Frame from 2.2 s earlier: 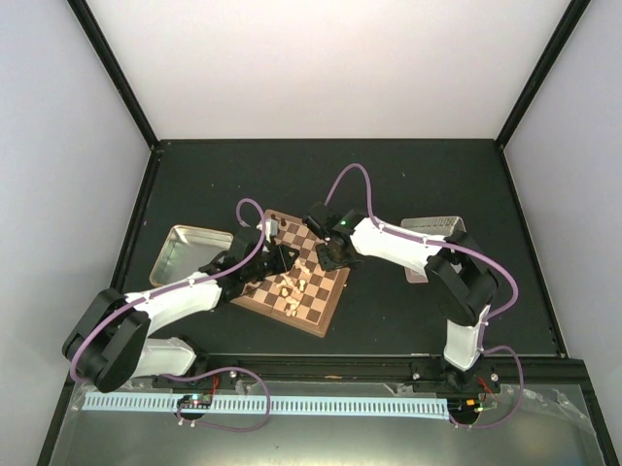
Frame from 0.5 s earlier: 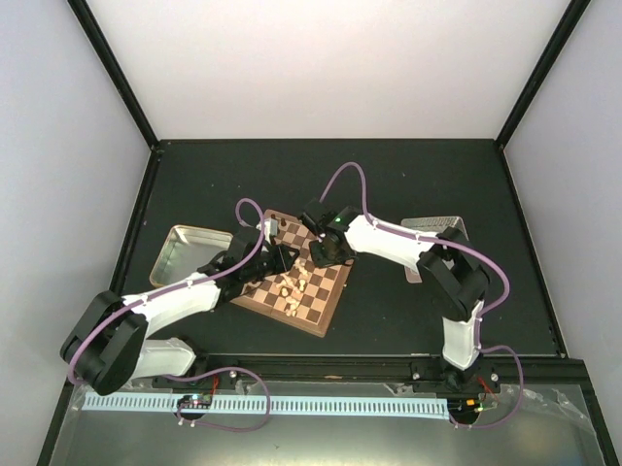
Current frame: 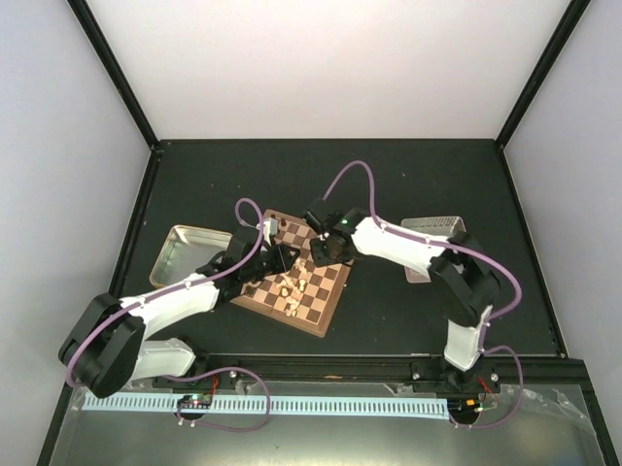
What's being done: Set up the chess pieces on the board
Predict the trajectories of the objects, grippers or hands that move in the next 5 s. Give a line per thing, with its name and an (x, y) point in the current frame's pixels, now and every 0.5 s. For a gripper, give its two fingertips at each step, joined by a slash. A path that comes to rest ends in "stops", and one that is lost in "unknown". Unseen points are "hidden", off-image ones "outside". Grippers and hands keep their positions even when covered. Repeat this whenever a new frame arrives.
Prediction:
robot's left gripper: (294, 253)/(298, 252) (298, 252)/(301, 251) (298, 259)/(301, 257) (298, 259)/(301, 257) (293, 258)/(296, 257) (290, 257)/(294, 256) (293, 255)/(297, 254) (298, 259)/(301, 258) (295, 262)/(304, 259) (305, 273)/(309, 272) (306, 274)/(309, 273)
robot's right gripper: (319, 258)/(333, 255) (315, 273)/(331, 265) (298, 281)/(311, 270) (302, 280)/(305, 276) (308, 287)/(311, 285) (301, 286)/(311, 280) (298, 278)/(311, 266) (296, 270)/(301, 265) (304, 272)/(307, 269) (306, 278)/(308, 274) (308, 280)/(310, 276)

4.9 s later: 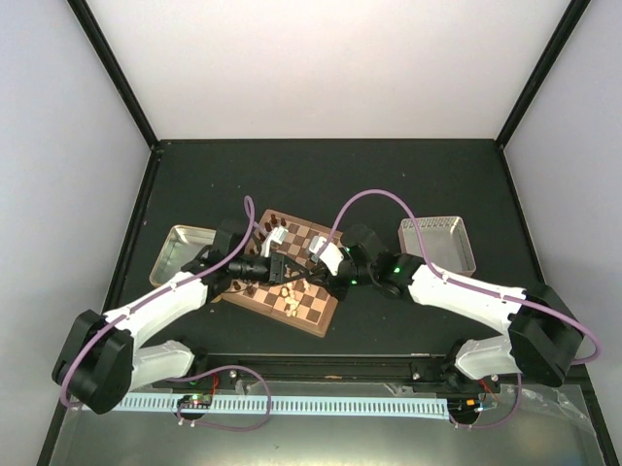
robot's left gripper: (306, 274)/(308, 273) (310, 267)/(313, 267) (337, 256)/(342, 258) (339, 256)/(345, 259) (334, 257)/(340, 260) (335, 253)/(341, 256) (336, 251)/(344, 255) (326, 234)/(336, 238) (268, 254)/(284, 255) (262, 256)/(277, 255) (268, 259)/(282, 258)
robot's right gripper: (308, 280)/(309, 276) (314, 282)/(328, 264) (363, 263)/(383, 266) (376, 271)/(396, 277) (374, 273)/(393, 279) (371, 272)/(390, 278) (369, 271)/(389, 277) (357, 268)/(377, 271) (302, 281)/(318, 275) (303, 285)/(315, 280) (308, 285)/(312, 283)

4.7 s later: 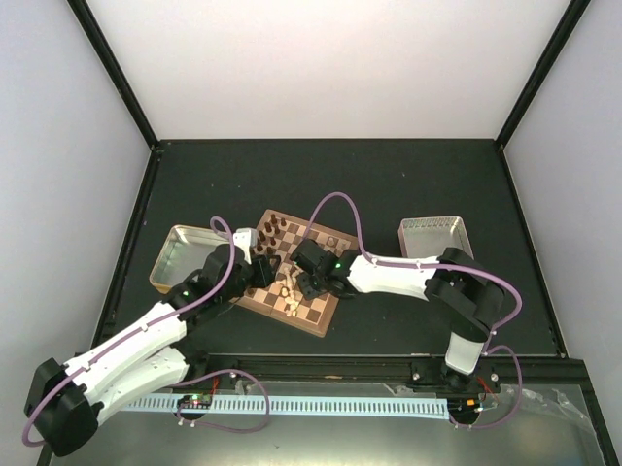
light wooden chess piece: hidden hidden (303, 277) (299, 271) (299, 264) (300, 257) (300, 250) (309, 249) (324, 263) hidden hidden
robot's left gripper: (264, 258)/(279, 258) (273, 262)/(287, 260) (287, 265)/(300, 262) (304, 268)/(306, 267) (305, 254)/(306, 253) (305, 241)/(306, 240) (303, 240)/(304, 239) (300, 248)/(305, 243) (264, 253)/(279, 250) (235, 247)/(255, 247) (231, 250)/(253, 251)
robot's right gripper: (306, 284)/(312, 281) (309, 285)/(313, 283) (304, 282)/(308, 279) (302, 282)/(306, 278) (303, 260)/(318, 254) (304, 255)/(310, 258) (307, 254)/(309, 255) (309, 252)/(311, 253) (334, 269)/(338, 268) (340, 284)/(345, 282) (343, 288)/(347, 287)

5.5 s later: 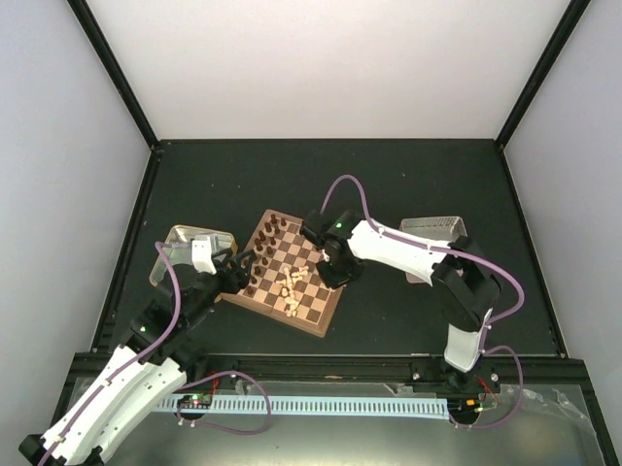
robot's left gripper: (231, 250)/(253, 251) (231, 251)/(253, 251) (232, 252)/(254, 252) (232, 257)/(254, 255) (232, 256)/(254, 255) (250, 259)/(271, 262) (289, 265)/(298, 268) (284, 286)/(295, 288) (282, 288)/(291, 289) (283, 289)/(287, 290) (284, 283)/(287, 284)
robot's right gripper: (335, 285)/(343, 281) (329, 283)/(343, 278) (329, 277)/(334, 275) (327, 266)/(332, 263) (328, 268)/(335, 264) (320, 254)/(336, 248) (335, 257)/(351, 254) stops

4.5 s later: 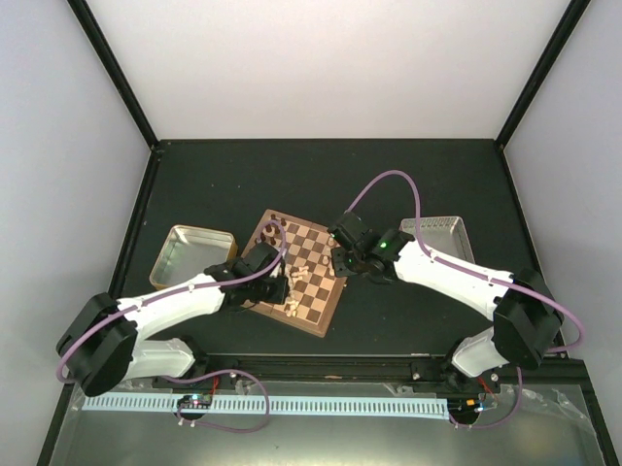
robot's left gripper: (283, 289)/(288, 290) (283, 284)/(286, 285) (313, 286)/(316, 287) (321, 283)/(325, 284) (321, 265)/(324, 266) (319, 266)/(323, 268) (317, 264)/(326, 267) (306, 255)/(318, 259) (264, 274)/(277, 275) (251, 275)/(264, 274) (251, 274)/(264, 273)
robot's right gripper: (335, 262)/(349, 260) (335, 259)/(349, 257) (363, 253)/(378, 254) (375, 256)/(390, 259) (374, 256)/(388, 259) (372, 258)/(387, 261) (371, 259)/(386, 262) (365, 253)/(380, 255) (308, 273)/(323, 268) (282, 317)/(299, 303) (285, 319)/(301, 305)

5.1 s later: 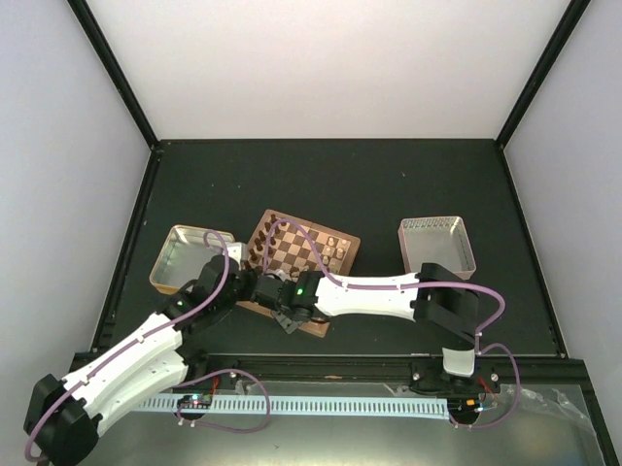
tall light chess piece: hidden hidden hidden hidden (291, 280) (289, 280) (289, 280) (287, 280) (287, 281) hidden (299, 291)
robot's left gripper: (251, 274)/(264, 273) (252, 275)/(264, 274) (254, 277)/(267, 276) (270, 281)/(282, 280) (278, 281)/(289, 280) (271, 281)/(283, 279) (265, 283)/(278, 282) (265, 283)/(279, 283) (267, 285)/(280, 284) (276, 287)/(289, 285) (292, 289)/(299, 287)
robot's right gripper: (286, 318)/(301, 305) (293, 313)/(303, 305) (294, 308)/(302, 303) (302, 298)/(305, 296) (298, 292)/(298, 292) (298, 291)/(308, 287) (305, 302)/(316, 293) (307, 311)/(318, 296) (309, 311)/(313, 303) (311, 312)/(313, 308) (306, 302)/(308, 298)

